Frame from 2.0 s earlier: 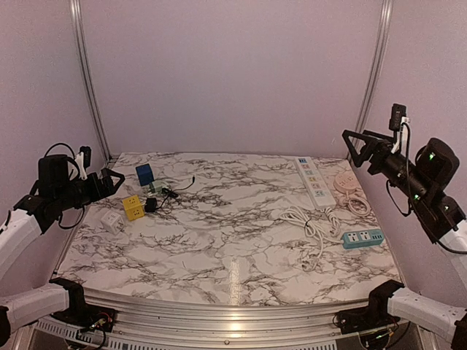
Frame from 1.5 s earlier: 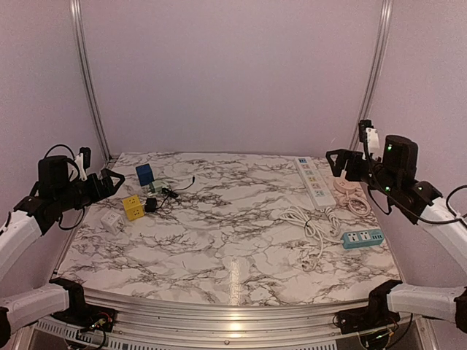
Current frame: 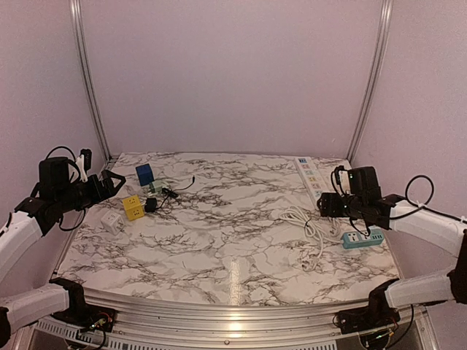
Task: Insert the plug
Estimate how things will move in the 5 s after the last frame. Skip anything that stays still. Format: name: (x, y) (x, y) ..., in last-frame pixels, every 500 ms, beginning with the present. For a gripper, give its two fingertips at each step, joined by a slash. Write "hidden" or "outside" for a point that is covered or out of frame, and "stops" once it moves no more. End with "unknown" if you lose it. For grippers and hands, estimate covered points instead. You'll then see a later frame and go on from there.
teal power strip: (363, 238) (363, 238) (358, 240) (342, 246) (313, 246) (292, 242) (282, 238) stops
bundled white cord of teal strip: (308, 229) (308, 229) (304, 231) (287, 240) (256, 231) (234, 223) (225, 218) stops
robot's right gripper: (318, 203)/(339, 203) (304, 219)/(323, 215) (302, 227)/(314, 225) (285, 236)/(290, 234) (251, 229)/(256, 228) (216, 209)/(223, 207) (221, 182)/(240, 173) (264, 220)/(283, 208) (276, 233)/(293, 216) (273, 244)/(288, 228) (276, 246)/(286, 234)

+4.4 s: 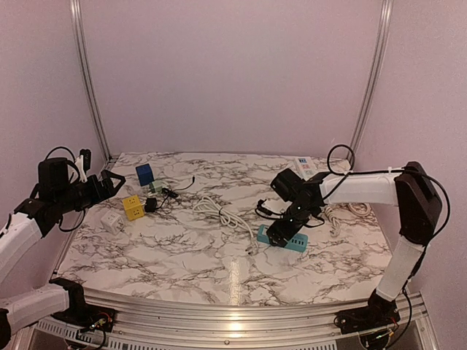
teal power strip: (282, 238) (282, 239) (275, 239) (262, 237) (256, 240) stops
bundled white cord of teal strip: (225, 217) (225, 216) (222, 212) (215, 205) stops
robot's left gripper: (105, 189)/(124, 179) (106, 189)/(124, 180) (106, 189)/(124, 179) (106, 189)/(124, 180) (105, 190)/(124, 180) (107, 180)/(127, 165) (131, 164)/(154, 155) (132, 170)/(155, 166) (134, 175)/(157, 171) (134, 177)/(153, 174) (138, 176)/(152, 173)
robot's right gripper: (273, 243)/(288, 227) (276, 246)/(287, 234) (268, 239)/(280, 234) (242, 231)/(261, 227) (235, 230)/(256, 228) (238, 219)/(264, 217) (262, 221)/(288, 222) (262, 217)/(287, 219) (261, 220)/(285, 221) (257, 223)/(282, 222) (251, 222)/(275, 219)

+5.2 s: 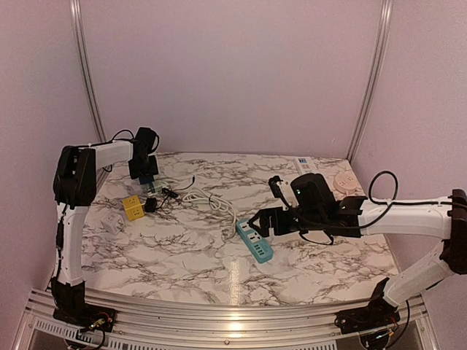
blue cube plug adapter: (145, 174) (147, 140) (168, 177) (174, 184) (180, 191) (190, 197) (205, 209) (208, 208) (210, 208) (211, 212) (227, 224)
robot's left gripper: (137, 174)/(151, 172) (139, 145)/(152, 140) (163, 176)/(164, 181) (172, 191)/(167, 205) (176, 188)/(174, 192) (191, 204)/(189, 204) (203, 213)/(201, 213) (207, 211)/(202, 212) (209, 211)/(204, 211) (210, 211)/(202, 210) (177, 177)/(181, 187)
robot's right gripper: (250, 222)/(274, 218) (252, 220)/(275, 212) (251, 221)/(270, 208) (243, 231)/(253, 208) (226, 252)/(238, 214) (218, 239)/(233, 196) (213, 235)/(229, 192) (211, 233)/(225, 194) (212, 229)/(224, 195) (215, 229)/(223, 204) (240, 238)/(244, 211)

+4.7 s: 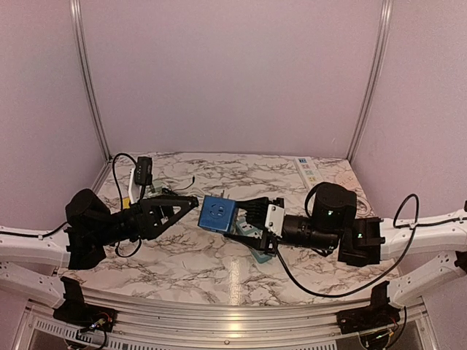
blue cube plug adapter: (217, 214) (236, 234) (244, 240) (241, 248) (240, 252) (239, 253) (238, 247) (235, 230) (233, 212) (231, 204) (230, 202)
robot's left gripper: (197, 201)/(190, 206) (173, 181)/(185, 199) (205, 203)/(210, 243) (220, 219)/(224, 261) (224, 228)/(229, 267) (228, 242)/(231, 267) (229, 243)/(233, 263) (218, 216)/(232, 226) (217, 211)/(230, 213) stops
robot's right gripper: (225, 233)/(231, 207) (248, 253)/(249, 227) (257, 257)/(255, 236) (254, 264)/(252, 244) (252, 266)/(250, 246) (252, 267)/(249, 247) (253, 266)/(251, 238) (252, 251)/(260, 213) (242, 230)/(258, 192) (229, 220)/(241, 189) (227, 216)/(235, 193)

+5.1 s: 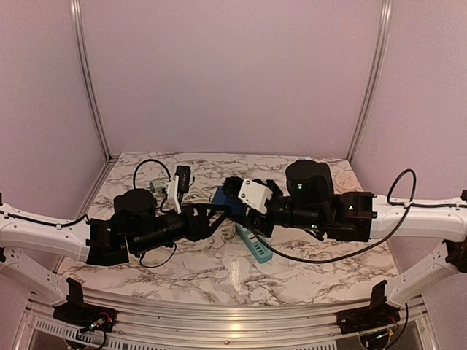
blue cube plug adapter: (230, 202) (259, 195) (299, 177) (303, 177) (307, 177) (295, 183) (286, 182) (285, 184) (284, 188) (281, 195) (272, 212)
teal power strip: (254, 240) (254, 240) (254, 240) (253, 241) (251, 242) (238, 245) (235, 246) stops
bundled white cord of teal strip: (213, 205) (213, 205) (213, 205) (213, 205) (213, 205) (212, 205) (212, 205) (212, 205) (212, 205) (217, 203) (225, 200)
robot's left gripper: (217, 209)/(229, 210) (209, 210)/(231, 208) (247, 226)/(276, 220) (278, 239)/(305, 233) (275, 245)/(302, 241) (251, 251)/(279, 247) (246, 235)/(275, 231) (200, 198)/(226, 187) (195, 204)/(220, 196) (208, 194)/(232, 187) (227, 184)/(249, 177)
robot's right gripper: (228, 213)/(236, 191) (256, 204)/(268, 185) (294, 183)/(311, 169) (317, 171)/(336, 161) (308, 178)/(327, 167) (289, 189)/(306, 175) (281, 188)/(297, 173) (280, 191)/(296, 175) (279, 196)/(294, 181) (279, 199)/(294, 183) (269, 220)/(279, 201)

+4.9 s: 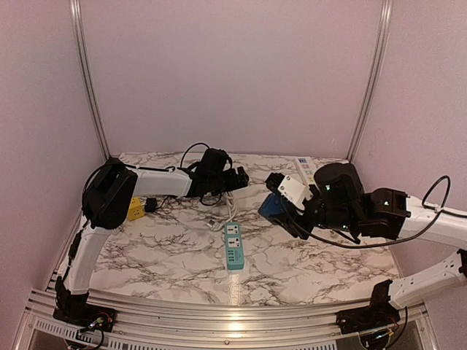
blue cube plug adapter: (274, 209) (251, 235) (237, 243) (236, 238) (235, 229) (239, 229) (238, 228) (237, 232) stops
robot's left gripper: (225, 186)/(247, 179) (209, 181)/(232, 174) (161, 188)/(186, 179) (128, 196)/(152, 192) (123, 203)/(148, 202) (119, 213)/(142, 211) (108, 202)/(133, 198) (97, 203)/(124, 201) stops
robot's right gripper: (272, 216)/(283, 198) (251, 245)/(253, 224) (239, 251)/(237, 233) (232, 240)/(231, 225) (236, 233)/(235, 220) (240, 235)/(240, 221) (238, 233)/(239, 219) (238, 238)/(238, 224) stops

